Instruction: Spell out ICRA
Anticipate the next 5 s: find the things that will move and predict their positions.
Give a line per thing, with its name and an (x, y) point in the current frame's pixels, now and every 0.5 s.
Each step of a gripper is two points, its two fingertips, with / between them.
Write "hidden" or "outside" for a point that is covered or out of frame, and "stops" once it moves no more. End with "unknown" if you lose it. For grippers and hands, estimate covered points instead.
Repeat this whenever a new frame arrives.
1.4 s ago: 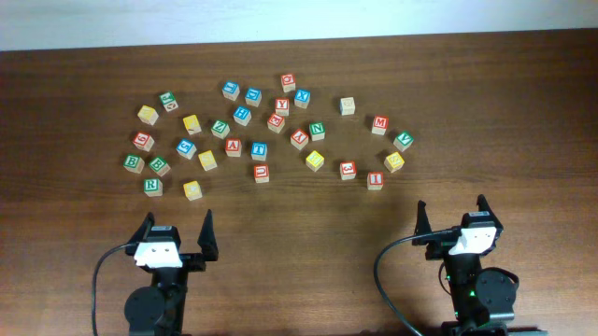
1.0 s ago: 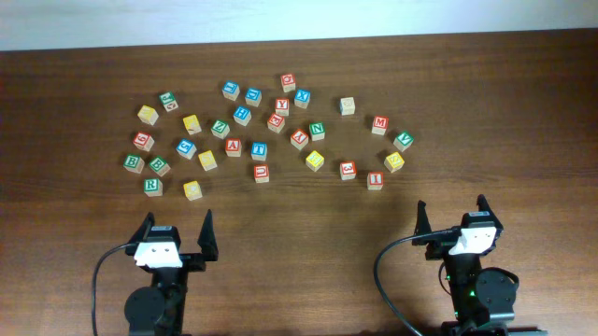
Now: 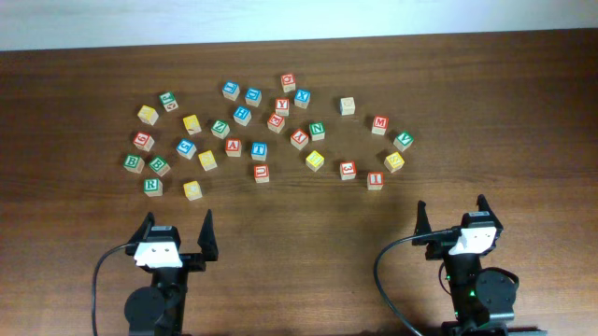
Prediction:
robot's left gripper: (154, 213)/(204, 212) (154, 213)/(204, 212) (202, 214)/(239, 224) (150, 218)/(196, 208) stops
robot's right gripper: (422, 202)/(472, 199) (422, 202)/(472, 199) (422, 202)/(472, 199) (422, 202)/(472, 199) (423, 201)/(473, 199) (421, 248)/(447, 201) (413, 164)/(461, 131) (323, 164)/(360, 145) (357, 181)/(401, 173) (351, 188)/(394, 181) (358, 179)/(394, 176)

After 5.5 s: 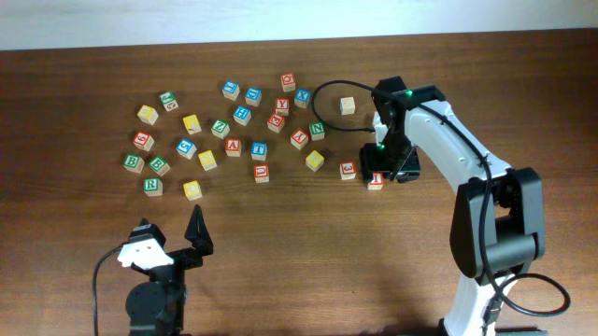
robot's right gripper: (366, 181)/(392, 181) (361, 183)/(384, 183) (362, 183)/(377, 182) (364, 181)/(377, 180) (371, 184)/(377, 184) (307, 189)/(314, 189) (285, 210)/(291, 209) (277, 211)/(284, 210) stops

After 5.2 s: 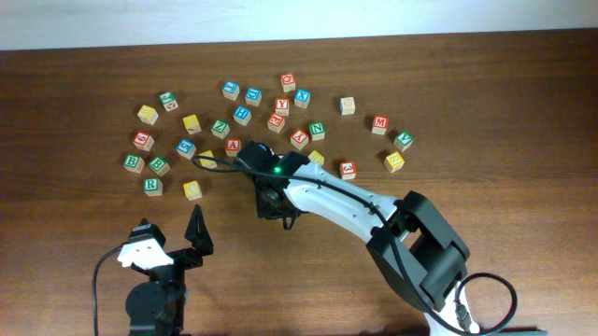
robot's right gripper: (276, 209)/(285, 208) (274, 209)/(286, 208) (278, 202)/(293, 201) (290, 180)/(309, 180) (400, 130)/(447, 148) (475, 131)/(519, 160) (453, 137)/(501, 159) (410, 136)/(459, 145) (390, 135)/(439, 141) (383, 134)/(431, 141) (443, 131)/(490, 150)

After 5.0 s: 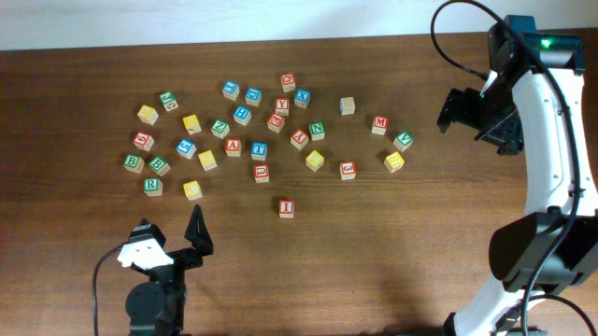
robot's left gripper: (148, 220)/(193, 208) (153, 218)/(198, 209) (191, 198)/(233, 228) (145, 192)/(206, 208) (155, 173)/(208, 175) (163, 172)/(213, 167) (153, 195)/(203, 181) (154, 191)/(202, 178) (176, 196)/(209, 184) (183, 193)/(212, 182) (188, 192)/(208, 186)

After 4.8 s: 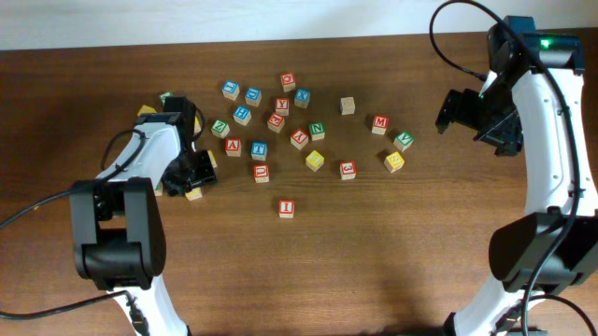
yellow letter C block: (192, 190) (196, 190) (196, 191) (196, 193) (207, 177) (295, 187) hidden hidden hidden (301, 212) (301, 212)
robot's left gripper: (186, 193)/(210, 186) (191, 191)/(204, 187) (192, 192)/(203, 189) (193, 194)/(202, 192) (205, 179)/(214, 176) (291, 185)/(300, 183) (316, 215)/(323, 215) (302, 208)/(309, 208) (295, 208)/(303, 207) stops

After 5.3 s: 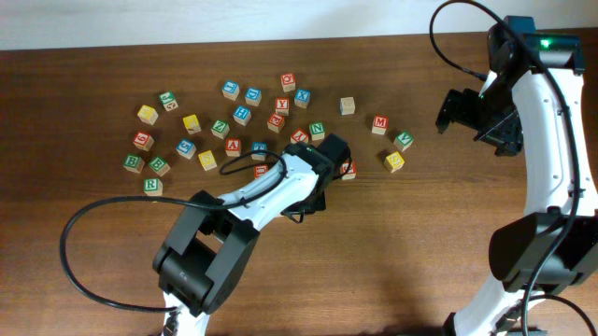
robot's left gripper: (290, 207)/(298, 207) (296, 210)/(304, 209) (295, 209)/(306, 208) (296, 209)/(305, 208) (293, 208)/(310, 207) (290, 177)/(317, 175) (229, 156)/(268, 146) (154, 162)/(211, 141) (149, 201)/(200, 183) (153, 201)/(203, 182) (137, 203)/(184, 179)
robot's right gripper: (442, 131)/(488, 150) (441, 131)/(488, 150) (441, 131)/(488, 150) (441, 131)/(488, 150) (441, 131)/(488, 150) (441, 130)/(488, 150) (441, 130)/(488, 150) (441, 130)/(488, 150) (440, 108)/(485, 128) (350, 120)/(392, 127) (315, 136)/(358, 138)

